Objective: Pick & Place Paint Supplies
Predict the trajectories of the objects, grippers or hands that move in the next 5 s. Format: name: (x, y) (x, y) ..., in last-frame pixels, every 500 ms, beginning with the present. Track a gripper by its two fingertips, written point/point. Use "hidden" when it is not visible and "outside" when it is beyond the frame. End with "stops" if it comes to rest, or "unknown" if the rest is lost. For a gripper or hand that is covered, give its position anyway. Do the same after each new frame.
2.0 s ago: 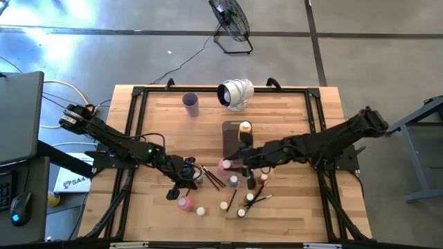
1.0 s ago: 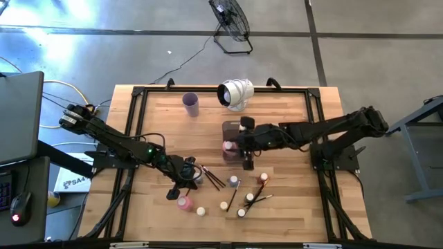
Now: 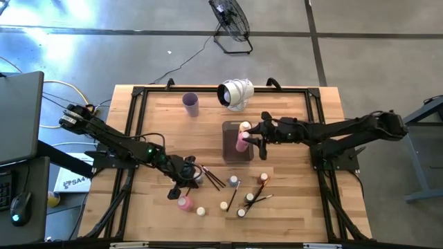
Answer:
pink paint bottle with white cap: (243, 142) (244, 144) (243, 144) (240, 146) (233, 142) stops
robot's left gripper: (198, 188)/(198, 188) (198, 187)/(198, 187) (198, 187)/(198, 187) (198, 187)/(198, 187) (198, 187)/(198, 187) (198, 187)/(198, 187) (198, 187)/(198, 187) (198, 187)/(198, 187) (200, 187)/(199, 187) (210, 178)/(210, 178) (212, 171)/(212, 171)
robot's right gripper: (242, 138)/(243, 133) (244, 139)/(245, 134) (244, 139)/(245, 134) (240, 142)/(241, 137) (231, 138)/(232, 133) (226, 132)/(228, 127) (228, 135)/(230, 131) (227, 139)/(229, 132) (240, 146)/(241, 138) (252, 168)/(252, 168) (255, 166)/(255, 166)

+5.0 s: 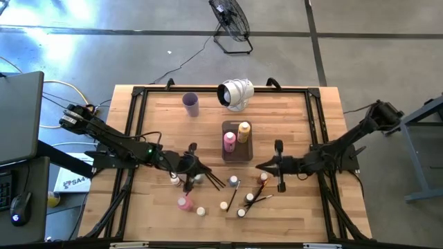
pink paint bottle with white cap: (230, 142) (230, 142) (230, 142) (230, 142) (230, 142) (230, 142) (230, 142) (230, 140) (230, 135) stops
robot's left gripper: (212, 171)/(212, 171) (217, 152)/(217, 152) (224, 150)/(224, 150) (229, 152)/(229, 153) (229, 150)/(229, 151) (229, 153)/(229, 153) (231, 151)/(231, 151) (231, 146)/(231, 147) (230, 142)/(230, 143) stops
robot's right gripper: (255, 166)/(255, 166) (254, 155)/(254, 155) (253, 146)/(253, 146) (256, 139)/(256, 139) stops

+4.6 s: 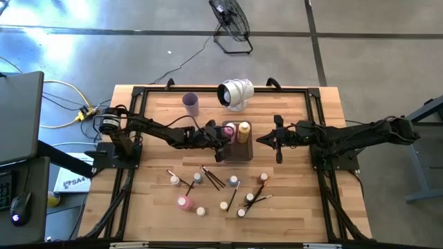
robot's left gripper: (230, 139)/(230, 139) (230, 138)/(230, 138) (233, 141)/(233, 141) (234, 148)/(234, 148) (231, 146)/(231, 146) (224, 152)/(224, 152) (216, 156)/(216, 156) (208, 152)/(208, 152) stops
robot's right gripper: (256, 140)/(256, 139) (256, 139)/(256, 139) (256, 139)/(256, 139) (256, 141)/(256, 141) (256, 141)/(256, 141) (256, 140)/(256, 140) (256, 138)/(256, 138) (256, 136)/(256, 136) (262, 141)/(262, 141) (266, 166)/(266, 166) (268, 174)/(268, 174)

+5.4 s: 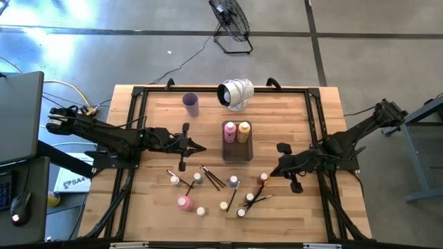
robot's left gripper: (206, 150)/(206, 150) (206, 150)/(206, 150) (206, 150)/(206, 150) (202, 158)/(202, 158) (176, 179)/(176, 179) (167, 196)/(167, 196) (172, 191)/(168, 196) (181, 195)/(173, 204) (185, 195)/(178, 204) (187, 198)/(180, 208) (188, 199)/(181, 209)
robot's right gripper: (270, 176)/(270, 176) (268, 177)/(267, 170) (267, 178)/(265, 168) (261, 176)/(260, 168) (256, 166)/(256, 164) (253, 162)/(253, 161) stops

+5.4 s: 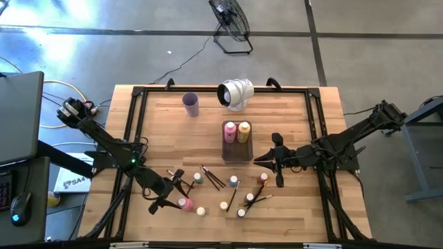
pink paint bottle with white cap: (185, 203) (185, 203) (185, 203) (186, 202) (189, 195) (192, 188) (210, 164) (229, 147) (239, 143) stops
robot's left gripper: (189, 199)/(182, 209) (188, 199)/(182, 209) (187, 201)/(183, 207) (187, 201)/(183, 207) (189, 200)/(186, 206) (195, 185)/(193, 192) (214, 153)/(213, 161) (235, 136)/(234, 143) (243, 133)/(243, 139) stops
robot's right gripper: (253, 162)/(253, 161) (253, 162)/(253, 161) (253, 162)/(253, 161) (253, 162)/(253, 161) (254, 165)/(254, 164) (258, 172)/(257, 170) (264, 183)/(263, 181) (270, 190)/(269, 188) stops

